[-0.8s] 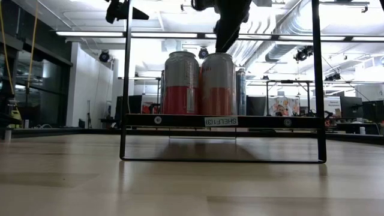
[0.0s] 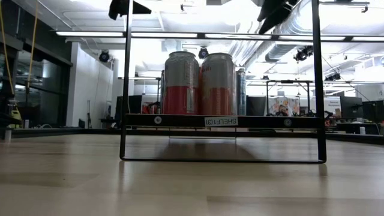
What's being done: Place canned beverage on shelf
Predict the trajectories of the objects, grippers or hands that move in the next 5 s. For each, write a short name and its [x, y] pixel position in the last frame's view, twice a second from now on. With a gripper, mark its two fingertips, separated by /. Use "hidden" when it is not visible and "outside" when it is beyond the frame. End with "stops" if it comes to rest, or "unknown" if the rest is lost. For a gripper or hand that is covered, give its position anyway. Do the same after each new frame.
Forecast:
robot's left gripper: [152, 12]/outside outside outside outside outside [102, 22]/[102, 22] [104, 36]/[104, 36] [104, 35]/[104, 35] [104, 36]/[104, 36] [104, 36]/[104, 36] [104, 53]/[104, 53]
robot's right gripper: [258, 22]/[259, 34] outside outside outside outside outside outside [301, 11]/[301, 11] [305, 26]/[305, 26] [302, 55]/[302, 55] [303, 51]/[303, 51]

